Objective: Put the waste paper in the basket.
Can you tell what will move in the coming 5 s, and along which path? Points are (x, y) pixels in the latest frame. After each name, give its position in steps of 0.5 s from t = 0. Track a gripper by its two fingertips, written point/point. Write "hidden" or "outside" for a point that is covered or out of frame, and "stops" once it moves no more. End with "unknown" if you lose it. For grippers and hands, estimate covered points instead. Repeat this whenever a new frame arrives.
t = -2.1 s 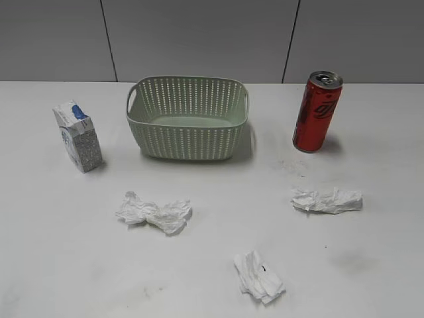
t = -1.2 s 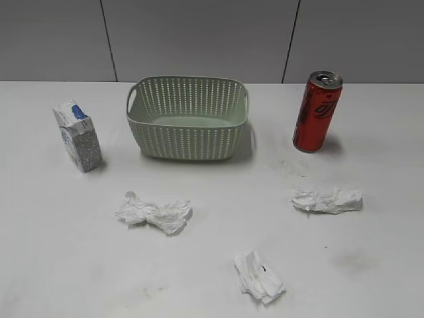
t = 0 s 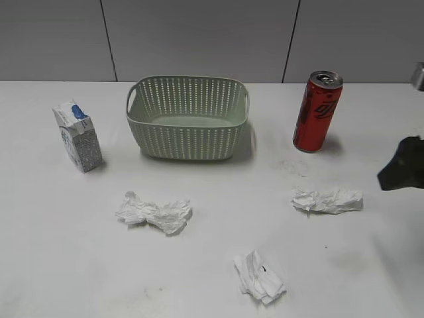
crumpled white tissue: (327, 201) (327, 201) (327, 202) (322, 189) (283, 113) (212, 87) (189, 91) (192, 111) (194, 123) stops
folded white tissue: (259, 277) (259, 277) (259, 277) (259, 277) (259, 277) (259, 277) (259, 277) (259, 277) (259, 277) (260, 278) (249, 254)
robot's right gripper: (389, 184)/outside (314, 180)/(348, 170) (306, 209)/(337, 201) (326, 211)/(328, 210) (272, 56)/(274, 56) (191, 55)/(195, 53) (183, 91)/(216, 76) (237, 179)/(267, 164) (232, 280)/(260, 254) (239, 287)/(259, 268) (249, 268)/(249, 268)

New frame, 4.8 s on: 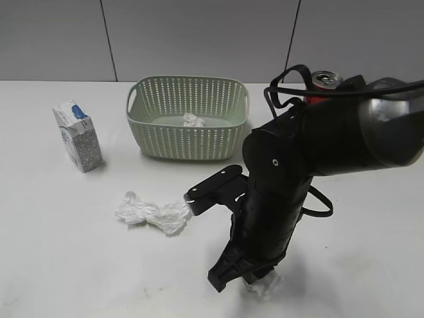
folded white tissue: (260, 279) (232, 217) (204, 155) (188, 132) stops
twisted white tissue: (154, 213) (154, 213) (154, 213) (154, 213) (154, 213) (154, 213) (154, 213) (154, 213) (153, 213) (151, 200) (161, 131)
robot's left gripper: outside outside outside outside outside outside (43, 131)/(70, 161) (140, 186)/(161, 210) (148, 210)/(168, 233) (157, 223)/(160, 227) (175, 134)/(176, 135)
robot's right gripper: (249, 277)/(249, 276) (225, 148)/(225, 148) (189, 41)/(189, 41) (172, 87)/(202, 76) (229, 82)/(264, 65) (330, 113)/(368, 101) outside outside outside stops

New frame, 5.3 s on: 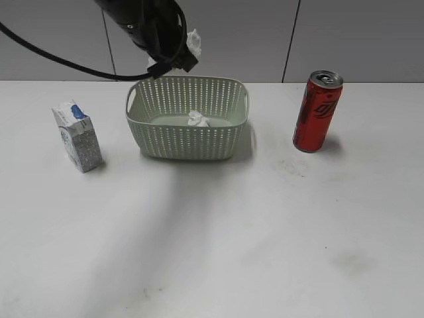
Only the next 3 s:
twisted white tissue: (177, 53) (190, 66) (192, 91) (195, 116) stops
robot's left gripper: (187, 65)/(188, 67) (198, 73)/(199, 75) (178, 71)/(199, 99) (40, 41)/(75, 59) outside outside outside

